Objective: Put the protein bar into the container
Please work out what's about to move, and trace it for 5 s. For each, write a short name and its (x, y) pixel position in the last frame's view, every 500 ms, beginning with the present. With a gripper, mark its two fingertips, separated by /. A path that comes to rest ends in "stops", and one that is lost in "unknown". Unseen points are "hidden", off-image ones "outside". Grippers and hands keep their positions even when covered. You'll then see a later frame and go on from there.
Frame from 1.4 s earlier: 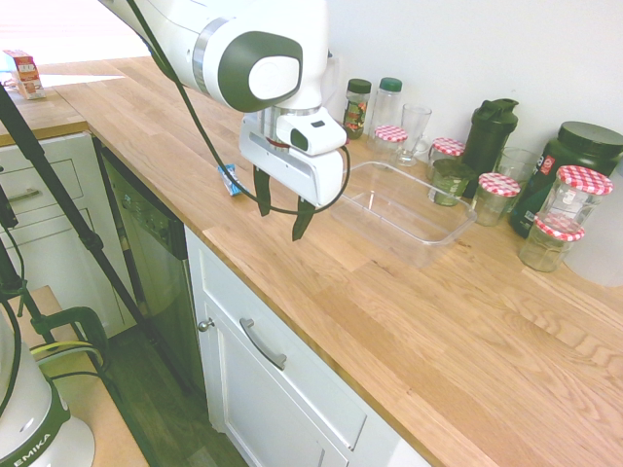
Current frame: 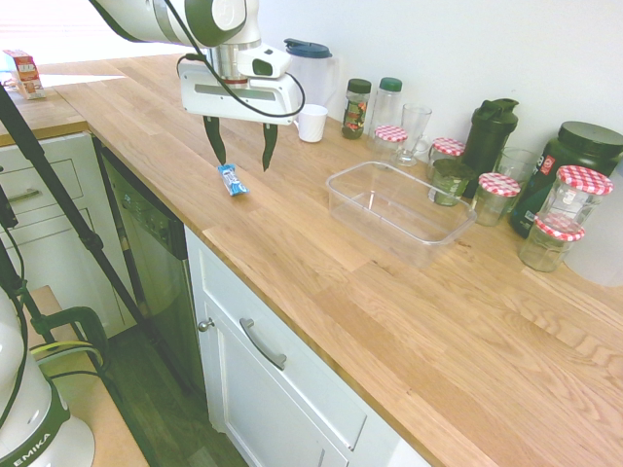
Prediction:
blue-wrapped protein bar: (233, 180) (233, 180) (233, 180) (233, 180) (233, 180) (233, 180) (239, 180) (267, 165) (302, 144) (326, 147) (343, 164)
gripper: (266, 166)/(227, 161) (259, 161)/(220, 160) (260, 169)/(222, 169) (257, 177)/(221, 177) (258, 179)/(222, 179) (254, 179)/(224, 179) (252, 179)/(233, 179) (253, 173)/(246, 173) (295, 137)/(288, 136) (349, 144)/(342, 143) (364, 164)/(357, 161)

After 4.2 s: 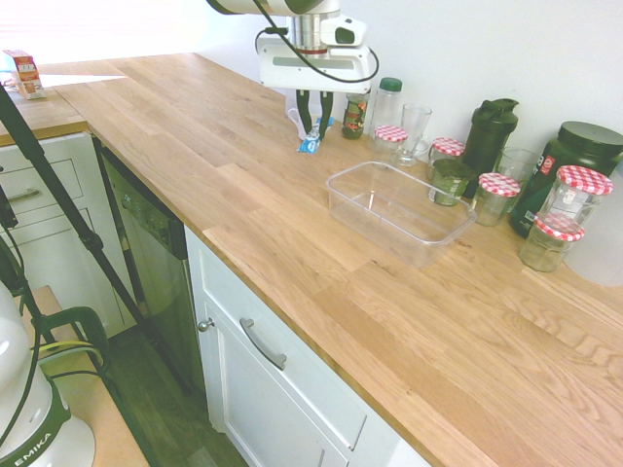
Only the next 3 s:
blue-wrapped protein bar: (315, 136) (332, 154) (349, 171) (358, 180) (362, 183) (363, 190) (362, 199)
gripper: (321, 136)/(314, 135) (360, 151)/(353, 149) (364, 170)/(357, 168) (361, 182)/(355, 180) (364, 188)/(357, 186) (368, 190)/(362, 187) (366, 201)/(360, 198)

